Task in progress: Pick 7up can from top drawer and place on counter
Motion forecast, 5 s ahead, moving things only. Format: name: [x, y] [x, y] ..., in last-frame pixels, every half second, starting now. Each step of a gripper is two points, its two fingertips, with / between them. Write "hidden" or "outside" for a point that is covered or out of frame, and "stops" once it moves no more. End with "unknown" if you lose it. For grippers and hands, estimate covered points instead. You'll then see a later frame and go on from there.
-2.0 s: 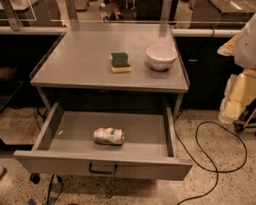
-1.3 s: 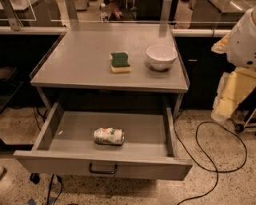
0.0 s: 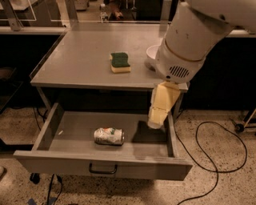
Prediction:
robot gripper with yellow fingers: [154, 126]/[152, 118] [133, 131]/[132, 121] [116, 133]/[115, 123] [108, 137]/[108, 125] [99, 140]/[101, 127] [98, 141]/[100, 128] [94, 145]/[96, 131] [90, 145]/[92, 130] [92, 146]/[95, 131] [94, 148]/[97, 132] [96, 150]/[100, 133]

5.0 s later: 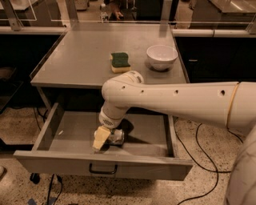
silver 7up can: [109, 136] [109, 136] [109, 136] [109, 136] [109, 136] [109, 136] [111, 135] [115, 130] [118, 125] [114, 117] [110, 108]
robot gripper with yellow fingers: [96, 150]/[100, 133] [97, 151]/[101, 133] [99, 151]/[103, 133] [102, 146]/[105, 133] [103, 143]/[106, 133] [104, 142]/[107, 133] [105, 141]/[109, 132] [108, 137]/[113, 127] [111, 132]/[115, 122] [107, 124]/[112, 113] [104, 116]/[108, 105]

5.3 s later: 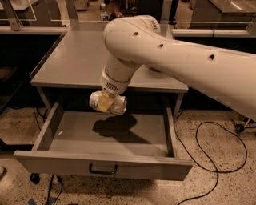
silver 7up can: [108, 103] [109, 91] [113, 81] [114, 75] [103, 74] [95, 62] [93, 58] [93, 56] [92, 54] [88, 54] [86, 55]
robot gripper with yellow fingers: [102, 111]/[106, 100] [102, 100]/[107, 88] [105, 89]/[111, 78] [107, 83]/[112, 72] [96, 82]/[101, 71] [89, 71]/[93, 59] [87, 66]/[91, 55] [87, 64]/[91, 54] [86, 61]/[90, 51] [83, 60]/[86, 51] [80, 62]/[84, 52]

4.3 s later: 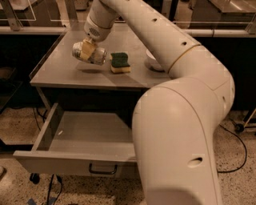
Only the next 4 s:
silver 7up can: [89, 53] [86, 55] [80, 57] [72, 59] [73, 61] [75, 64] stops
robot gripper with yellow fingers: [84, 60]/[87, 50] [81, 61]/[85, 52] [74, 63]/[78, 54] [67, 64]/[71, 55] [68, 67]/[71, 58] [70, 69]/[73, 60] [70, 70]/[74, 60] [71, 70]/[74, 60] [71, 72]/[74, 60]

